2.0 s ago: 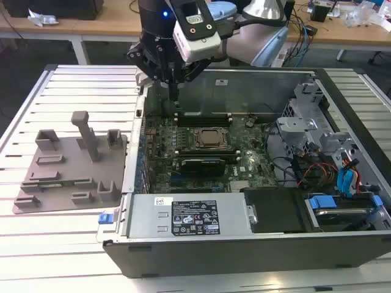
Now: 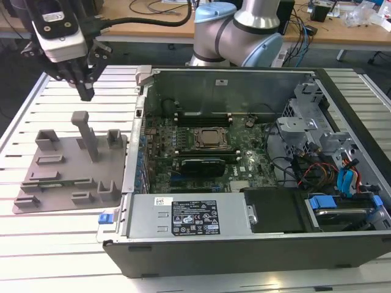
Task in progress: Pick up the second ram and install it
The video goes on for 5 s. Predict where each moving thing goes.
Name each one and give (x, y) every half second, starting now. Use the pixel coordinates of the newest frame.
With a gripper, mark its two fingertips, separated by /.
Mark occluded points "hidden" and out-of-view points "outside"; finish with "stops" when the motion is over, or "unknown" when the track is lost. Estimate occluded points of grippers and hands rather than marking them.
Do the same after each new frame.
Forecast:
gripper: (84, 100)/(84, 100) (67, 101)/(67, 101) (44, 101)/(44, 101) (29, 101)/(29, 101) (10, 102)/(10, 102) (16, 107)/(15, 107) (15, 111)/(15, 111) stops

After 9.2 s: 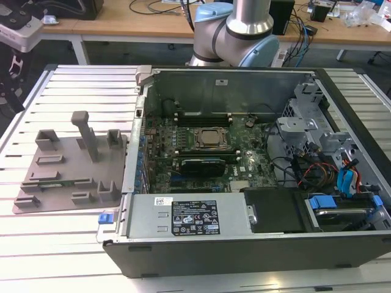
gripper: (10, 112)/(10, 112) (9, 112)/(9, 112) (9, 112)/(9, 112) (8, 112)/(8, 112) (8, 112)/(8, 112) (8, 113)/(7, 113) (7, 113)/(7, 113) (7, 113)/(7, 113) (11, 109)/(3, 117) (12, 111)/(4, 119) (13, 114)/(6, 122)

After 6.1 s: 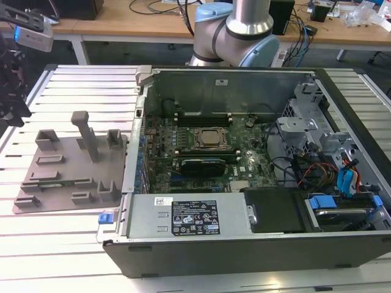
gripper: (17, 120)/(10, 128) (17, 122)/(11, 130) (18, 124)/(12, 132) (20, 127)/(14, 135) (22, 130)/(15, 138) (23, 132)/(17, 140) (25, 135)/(18, 143) (26, 137)/(20, 145) (27, 139)/(21, 147) (28, 141)/(22, 149) (29, 143)/(23, 152)

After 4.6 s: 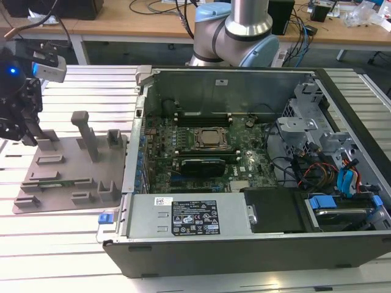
gripper: (28, 141)/(22, 150) (29, 144)/(24, 152) (31, 146)/(25, 154) (32, 148)/(26, 157) (33, 151)/(28, 159) (35, 154)/(29, 162) (36, 157)/(31, 165) (38, 159)/(33, 167) (39, 163)/(34, 171) (39, 167)/(34, 175) (39, 178)/(34, 187)

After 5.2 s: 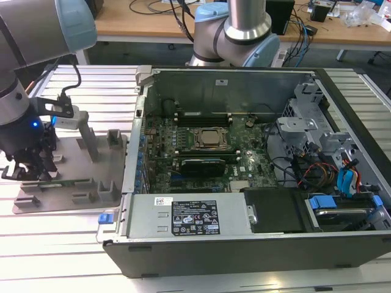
green RAM stick: (58, 184) (58, 184) (58, 184) (58, 184) (58, 183) (59, 183) (59, 183) (59, 183) (59, 183) (55, 179) (51, 173)
gripper: (41, 179)/(36, 188) (45, 183)/(40, 192) (47, 188)/(43, 196) (48, 189)/(44, 198) (47, 193)/(46, 194) (47, 193)/(46, 195) (47, 193)/(46, 195) (47, 194)/(47, 195) (47, 194)/(47, 195) (43, 188)/(43, 189) (40, 182)/(39, 183)

